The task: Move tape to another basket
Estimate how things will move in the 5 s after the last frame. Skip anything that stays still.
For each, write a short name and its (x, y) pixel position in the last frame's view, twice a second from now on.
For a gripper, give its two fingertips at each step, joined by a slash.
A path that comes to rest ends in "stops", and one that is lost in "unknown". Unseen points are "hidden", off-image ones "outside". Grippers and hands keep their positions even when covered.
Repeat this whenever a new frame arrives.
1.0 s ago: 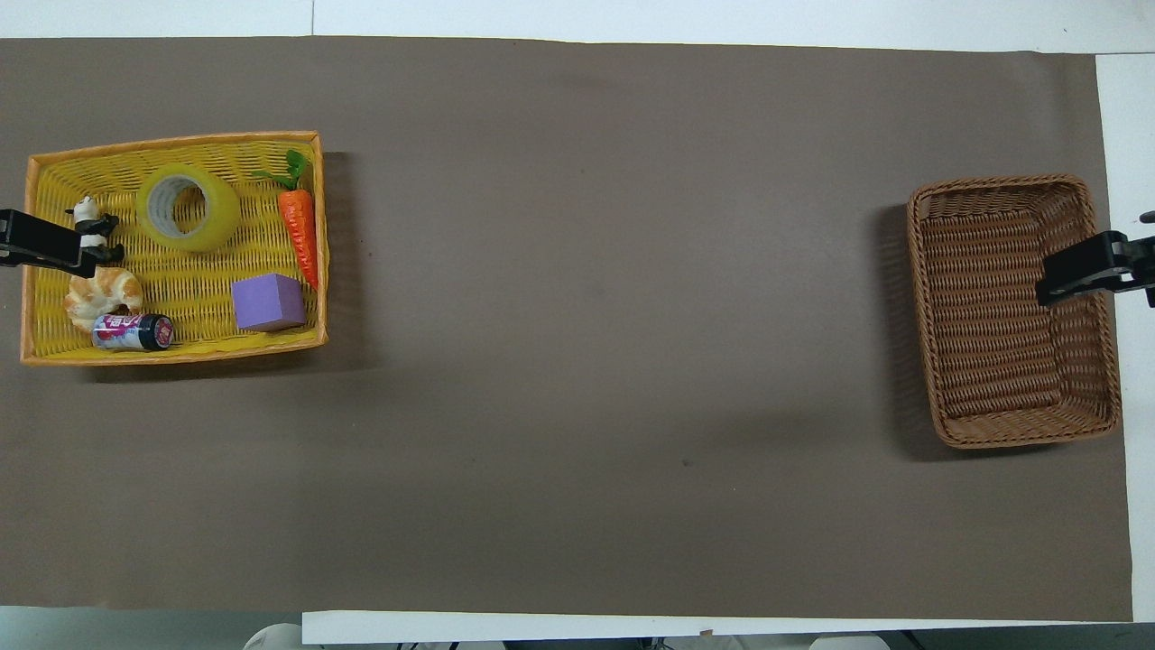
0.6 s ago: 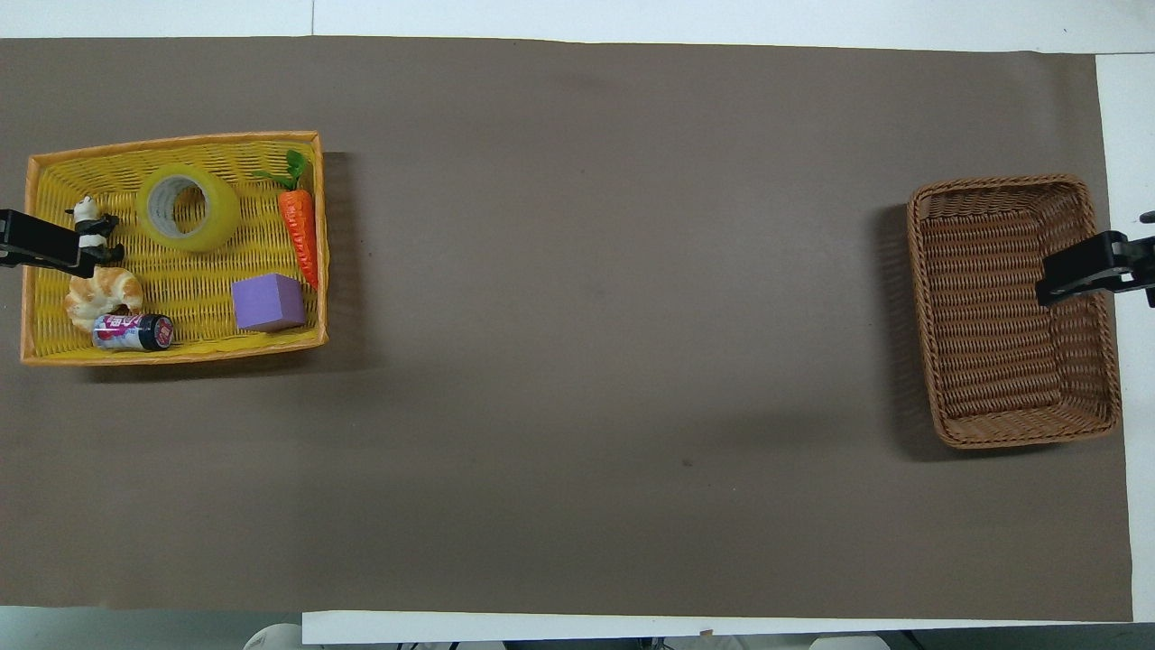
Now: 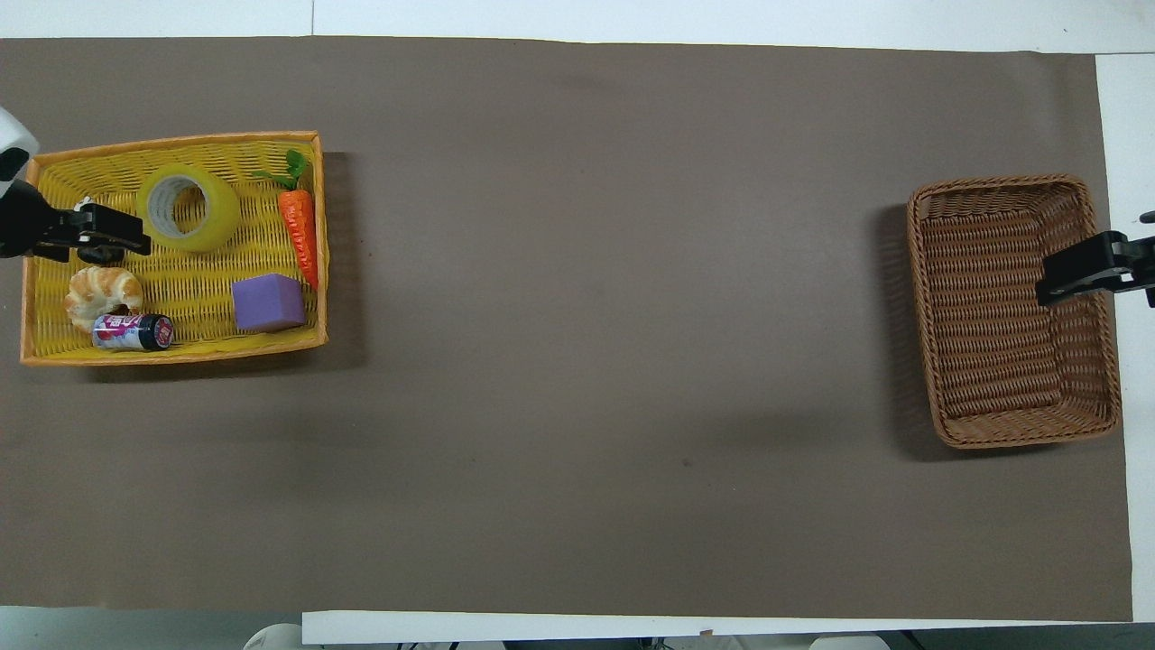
yellow tape roll: (190, 208) (190, 208) (190, 208) (190, 208) (186, 203) (297, 201) (439, 221) (514, 239) (517, 241) (529, 248) (538, 255)
robot's left gripper: (141, 243)/(64, 250) (168, 217)/(111, 225) (175, 202)/(125, 210) (181, 216)/(149, 220) (173, 220)/(158, 223) (227, 198)/(212, 204) (450, 254)/(435, 261) (494, 260)/(479, 269) (495, 263)/(480, 271) (507, 270)/(492, 278) (515, 275)/(500, 283)
robot's right gripper: (1149, 295)/(1045, 293) (1149, 295)/(1045, 293) (1149, 295)/(1045, 293) (1149, 295)/(1045, 293) (1149, 295)/(1045, 293) (1149, 295)/(1045, 293) (1146, 296)/(1043, 295) (970, 257)/(897, 254) (769, 241)/(729, 213) (625, 244)/(594, 203) (603, 264)/(572, 227)

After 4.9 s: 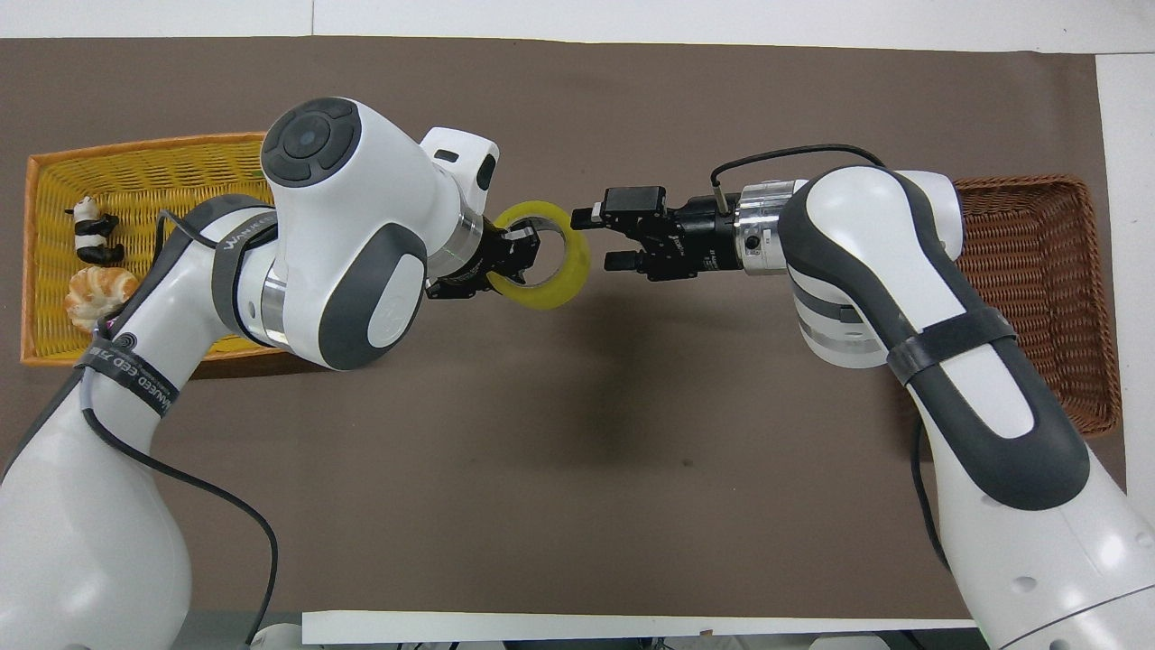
yellow tape roll: (538, 255) (538, 255) (538, 255) (555, 247) (668, 225) (934, 242) (1008, 304) (1001, 322) (1004, 319) stops
robot's left gripper: (515, 275)/(500, 283) (515, 275)/(500, 283) (515, 276)/(500, 284) (518, 259)/(486, 277) (328, 151)/(262, 199) (53, 154)/outside (64, 167)/outside (78, 209)/outside (89, 232)/outside (75, 240)/outside (60, 239)/outside
robot's right gripper: (606, 260)/(576, 222) (591, 275)/(559, 241) (575, 271)/(556, 251) (578, 269)/(558, 250) (681, 237)/(662, 220) (989, 266)/(981, 257) (1035, 319)/(1027, 320) (1033, 332)/(1024, 335) (1035, 329)/(1022, 333) (1073, 293)/(1041, 310) (1153, 255)/(1083, 274)

